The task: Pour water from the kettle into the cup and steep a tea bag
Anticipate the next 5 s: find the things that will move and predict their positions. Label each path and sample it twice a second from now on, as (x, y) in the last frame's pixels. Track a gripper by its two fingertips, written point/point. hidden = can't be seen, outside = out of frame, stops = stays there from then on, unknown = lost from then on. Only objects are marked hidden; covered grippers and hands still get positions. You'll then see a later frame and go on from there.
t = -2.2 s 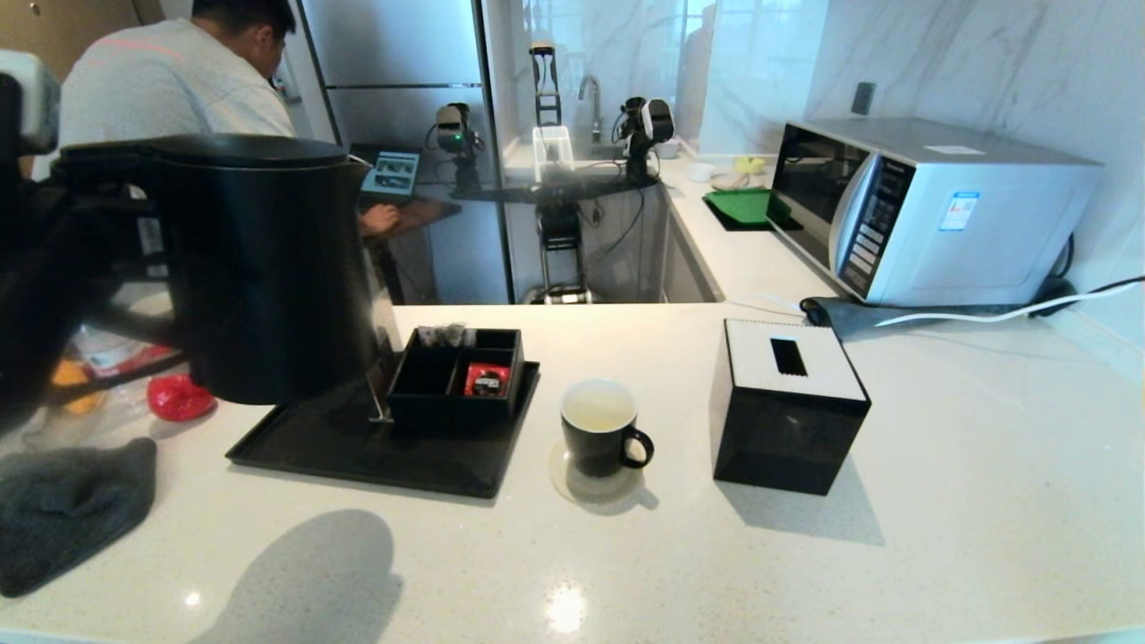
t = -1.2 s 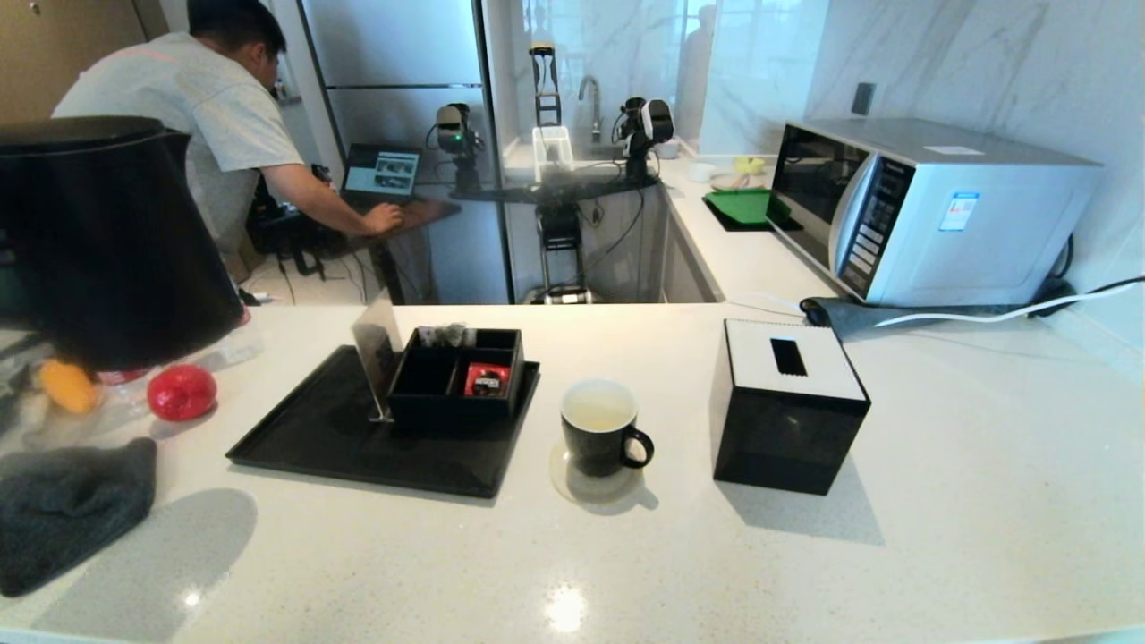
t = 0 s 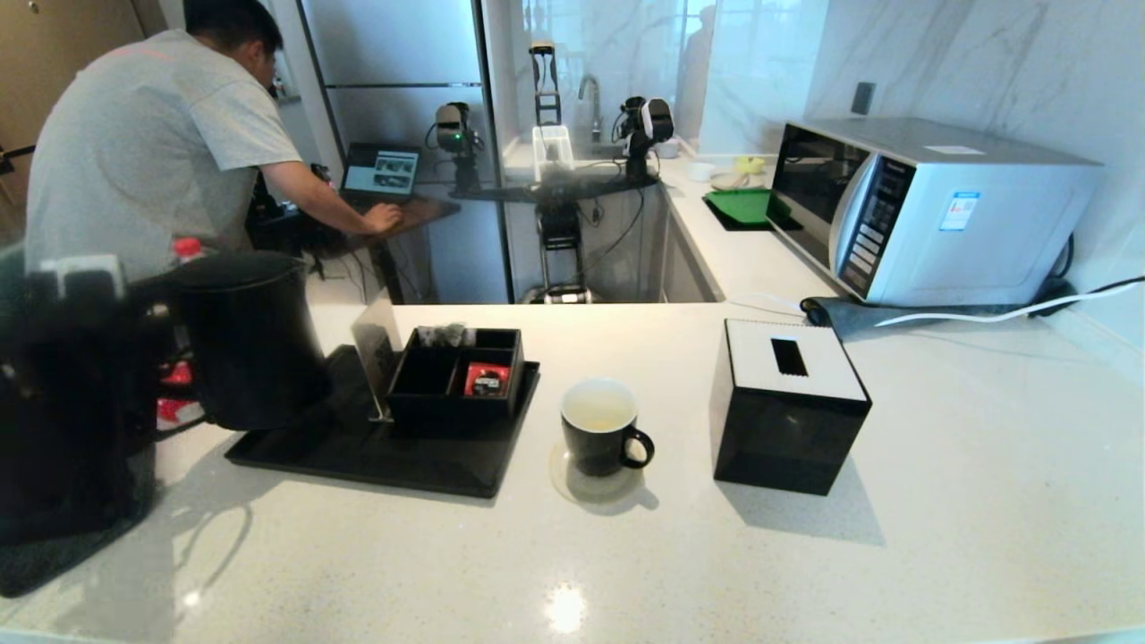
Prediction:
black electric kettle: (238, 340) (267, 347) (290, 353) (293, 356) (294, 356) (295, 352) stops
robot's left gripper: (113, 305)/(140, 301) (155, 313)/(180, 309) (187, 319)/(211, 315) (194, 325)/(217, 322) (199, 329)/(222, 325) (203, 328)/(225, 324) (204, 330)/(229, 325) (181, 338)/(250, 327) (163, 361)/(252, 346) (156, 385)/(255, 368) (149, 410)/(257, 391)

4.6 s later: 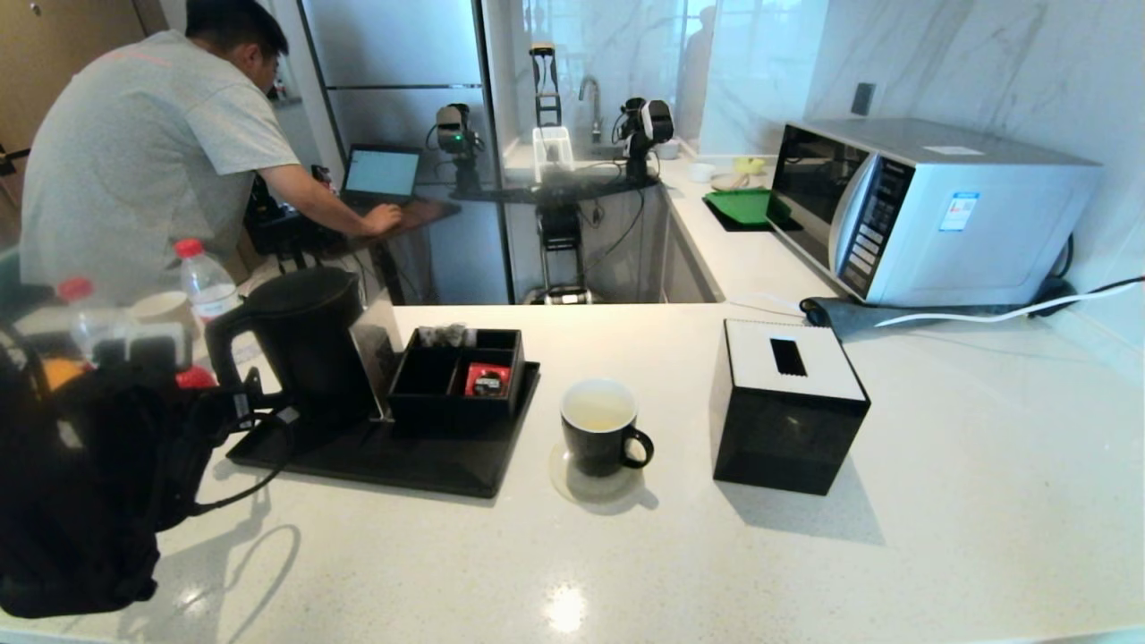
robot's left gripper: (154, 388)/(254, 372) (150, 412)/(255, 393) (205, 387)/(226, 384) (240, 329)/(243, 329) (265, 256)/(268, 256) (320, 253)/(323, 253) (372, 265)/(405, 274) (382, 277)/(440, 301) (414, 271)/(469, 311) (430, 266)/(473, 320) (429, 274)/(465, 331)

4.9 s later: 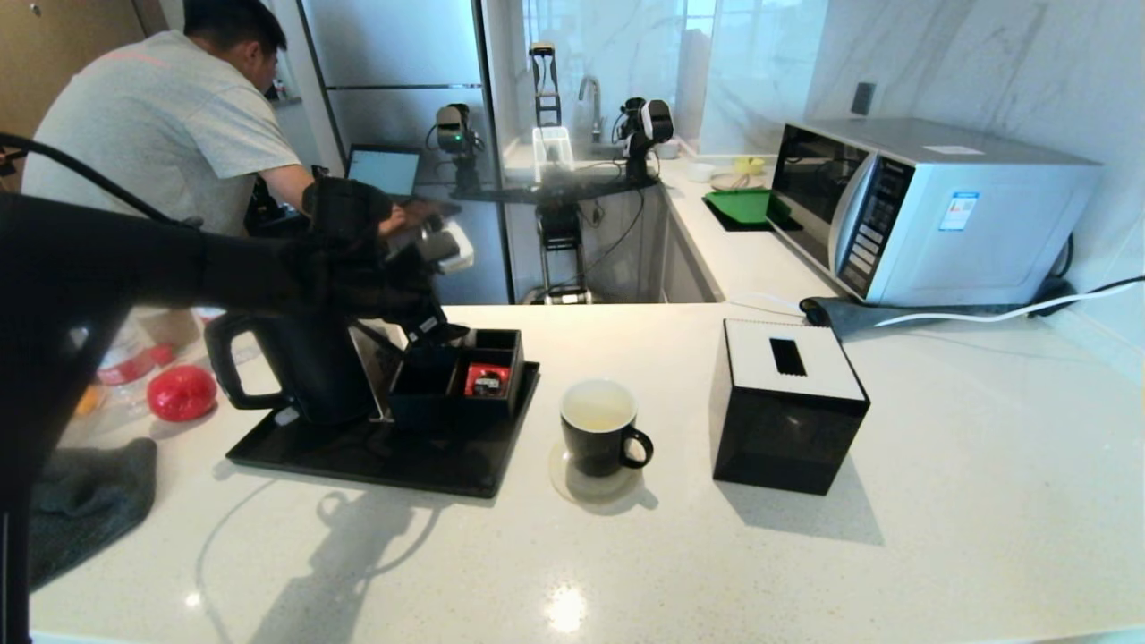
robot's left gripper: (429, 272)/(465, 329) (430, 281)/(465, 335) (437, 280)/(469, 334) (439, 281)/(468, 336) (439, 273)/(469, 329) (431, 273)/(461, 331) (425, 282)/(449, 342) (423, 280)/(446, 342) (425, 284)/(447, 346) (426, 283)/(447, 345) (431, 293)/(442, 325)

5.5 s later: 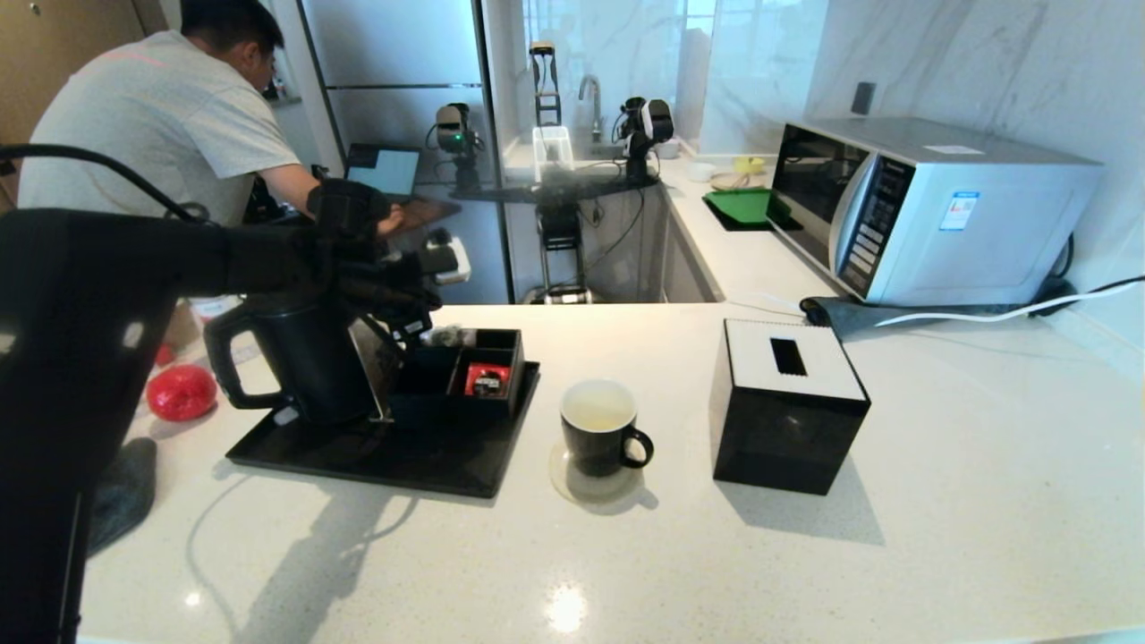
robot's left gripper: (435, 304)/(436, 305) (431, 309)/(432, 310) (424, 297)/(430, 317) (428, 282)/(443, 329) (430, 281)/(448, 337) (428, 273)/(447, 333) (424, 277)/(442, 340) (425, 284)/(443, 346) (428, 287)/(446, 348) (433, 302)/(441, 332) (437, 313)/(437, 314)

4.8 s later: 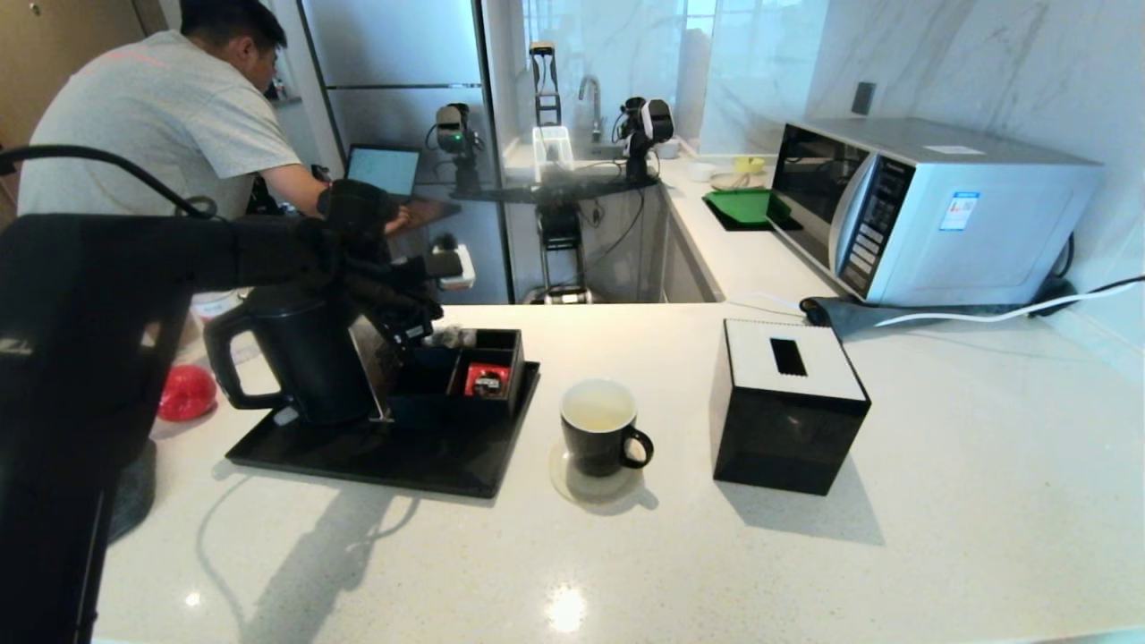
tea bag with string: (449, 336) (449, 336) (449, 336) (449, 336) (449, 336) (449, 336) (449, 336) (448, 336) (445, 334) (441, 324) (435, 300)
robot's left gripper: (437, 313)/(437, 315) (436, 311)/(437, 313) (433, 311)/(435, 314) (428, 291)/(439, 331) (426, 290)/(439, 345) (430, 293)/(444, 351) (431, 292)/(446, 352) (435, 305)/(443, 339) (438, 321)/(438, 322) (433, 309)/(434, 310) (429, 286)/(429, 288)

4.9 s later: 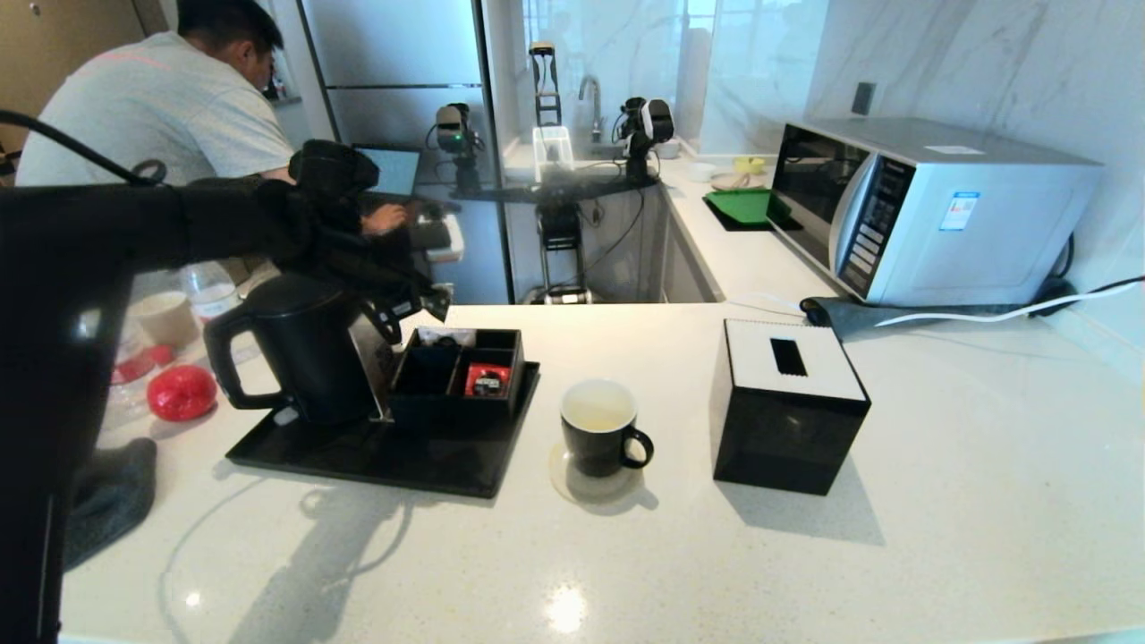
tea bag with string: (435, 302) (433, 283) (431, 264) (435, 242) (449, 224) (456, 230) (462, 234) (469, 237) (477, 238) (504, 246) (517, 247)
robot's left gripper: (429, 289)/(429, 291) (428, 270)/(429, 272) (425, 251)/(426, 253) (420, 231)/(421, 233) (435, 212)/(437, 214) (441, 217)/(443, 218) (444, 232)/(446, 233) (447, 226)/(449, 227) (458, 223)/(460, 225) (485, 231)/(487, 232) (504, 233)/(507, 234)
robot's right gripper: outside outside outside outside outside outside outside outside outside (825, 333)/(827, 331) (646, 370)/(673, 332)

